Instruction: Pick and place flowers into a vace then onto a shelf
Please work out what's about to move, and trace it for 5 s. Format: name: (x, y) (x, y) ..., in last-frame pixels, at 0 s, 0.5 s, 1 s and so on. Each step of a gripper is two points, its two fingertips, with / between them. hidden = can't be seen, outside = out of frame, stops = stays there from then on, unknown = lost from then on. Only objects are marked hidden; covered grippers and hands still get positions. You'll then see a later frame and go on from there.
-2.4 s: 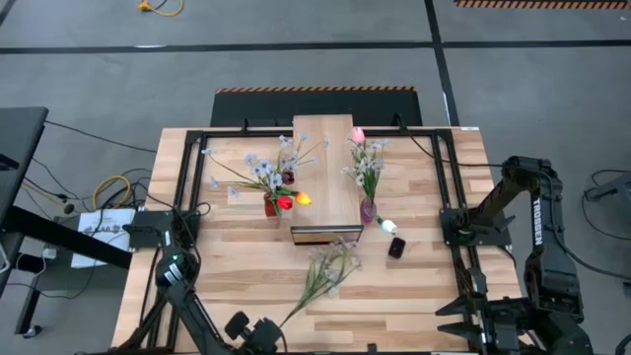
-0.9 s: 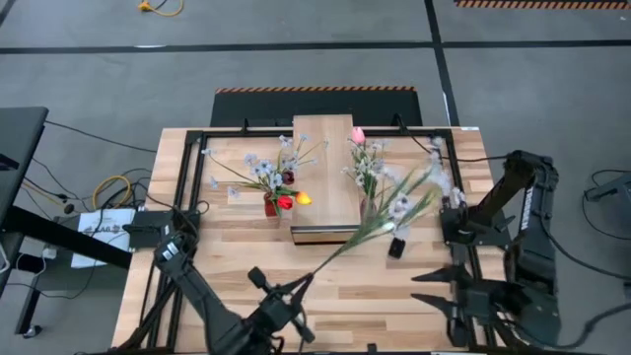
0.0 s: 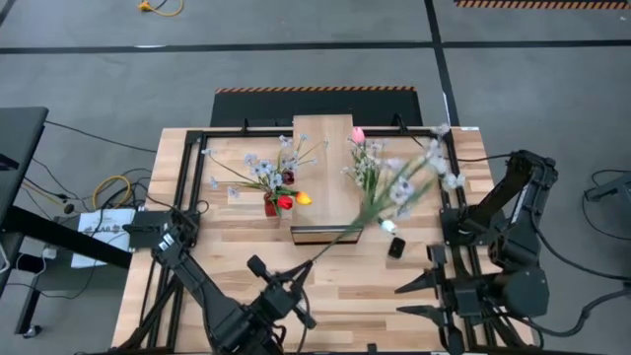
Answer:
white flower sprig: (393, 194) (421, 267) (457, 258) (450, 238) (410, 246) (371, 255) (377, 276) (374, 280) (378, 281) (385, 280) (385, 274)
robot's left gripper: (310, 261)/(310, 261) (307, 300)/(307, 300) (365, 277)/(365, 277) (378, 237)/(378, 237) (358, 271)/(358, 271) (287, 245)/(287, 245) (290, 251)/(290, 251) (297, 255)/(297, 255) (301, 253)/(301, 253) stops
robot's right gripper: (398, 309)/(395, 293) (406, 318)/(403, 303) (440, 352)/(433, 336) outside/(459, 353) outside/(471, 348) (447, 340)/(443, 324) (367, 286)/(366, 272) (340, 261)/(336, 245) (316, 264)/(312, 246) (324, 271)/(320, 256) (322, 263)/(318, 250)

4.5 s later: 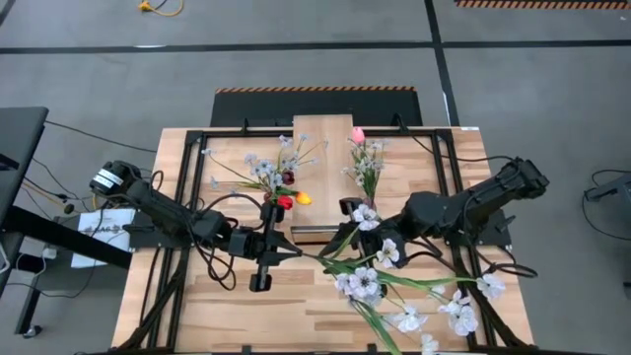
white flower sprig: (385, 280) (385, 274) (391, 273) (383, 266) (374, 258) (435, 186) (436, 165) (429, 161) (418, 162) (399, 165) (393, 169)
robot's left gripper: (301, 254)/(301, 254) (303, 251)/(303, 251) (305, 248)/(305, 248) (308, 241)/(306, 253) (309, 232)/(309, 255) (265, 217)/(263, 239) (253, 221)/(250, 243) (252, 227)/(249, 249) stops
robot's right gripper: (324, 271)/(320, 256) (322, 263)/(318, 250) (320, 257)/(320, 256) (321, 262)/(321, 262) (324, 246)/(324, 246) (382, 178)/(382, 178) (400, 168)/(400, 168) (393, 172)/(393, 172) (385, 179)/(385, 179) (376, 185)/(376, 185) (369, 192)/(369, 192)

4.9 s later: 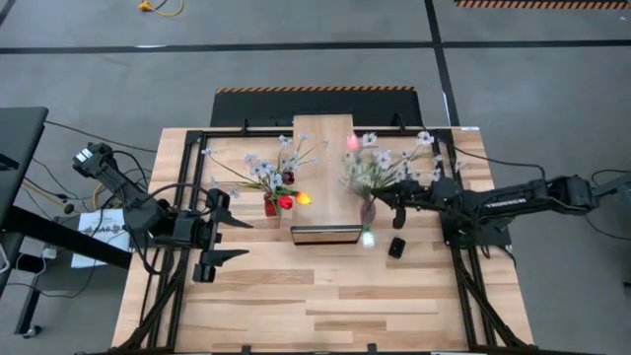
white flower sprig: (393, 169) (390, 171) (392, 172) (395, 170) (397, 169) (389, 172) (379, 174) (366, 175) (352, 177) stops

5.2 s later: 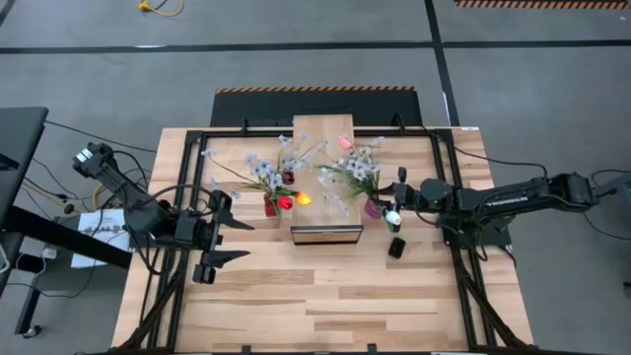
robot's right gripper: (368, 198)/(369, 192) (369, 196)/(369, 196) (369, 197)/(369, 197) (369, 198)/(369, 197) (369, 200)/(370, 195) (375, 204)/(376, 198) (389, 189)/(391, 183) (396, 194)/(401, 184) (394, 210)/(401, 196) (391, 216)/(398, 204) (388, 220)/(396, 209)

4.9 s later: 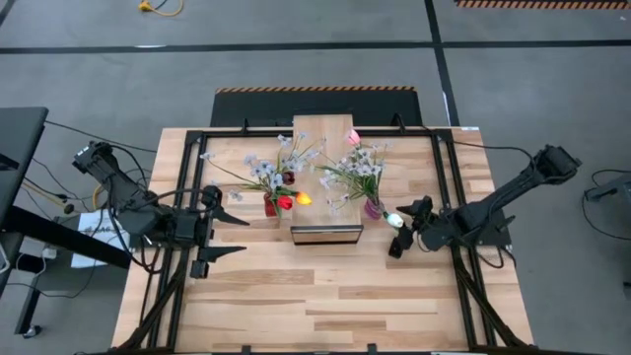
robot's left gripper: (250, 225)/(247, 247) (251, 214)/(251, 235) (251, 214)/(251, 234) (250, 208)/(252, 229) (250, 194)/(254, 215) (252, 196)/(255, 216) (253, 200)/(255, 220) (253, 200)/(256, 221) (254, 206)/(256, 226) stops
robot's right gripper: (387, 220)/(396, 209) (385, 222)/(393, 210) (384, 222)/(393, 210) (383, 222)/(392, 211) (383, 223)/(391, 211) (379, 224)/(387, 211) (375, 222)/(383, 209) (369, 218)/(377, 205) (368, 210)/(377, 199) stops

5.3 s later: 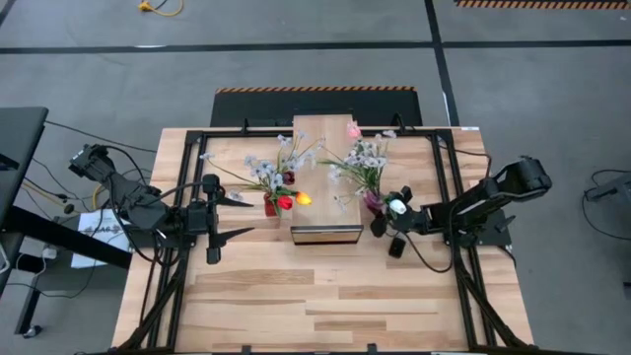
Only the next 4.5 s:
white flower sprig: (350, 171) (352, 165) (354, 161) (356, 157) (363, 147) (365, 139) (363, 135) (364, 129) (366, 110) (377, 83)
purple glass vase with tulips: (374, 200) (376, 195) (378, 192) (381, 188) (392, 180) (399, 172) (402, 168) (405, 163) (405, 146) (393, 122)
robot's right gripper: (367, 205)/(375, 197) (369, 199)/(377, 191) (373, 194)/(381, 187) (375, 191)/(383, 184) (386, 182)/(395, 176) (393, 174)/(403, 167) (395, 172)/(405, 165) (401, 168)/(411, 162) (399, 152)/(410, 146) (384, 125)/(394, 117)

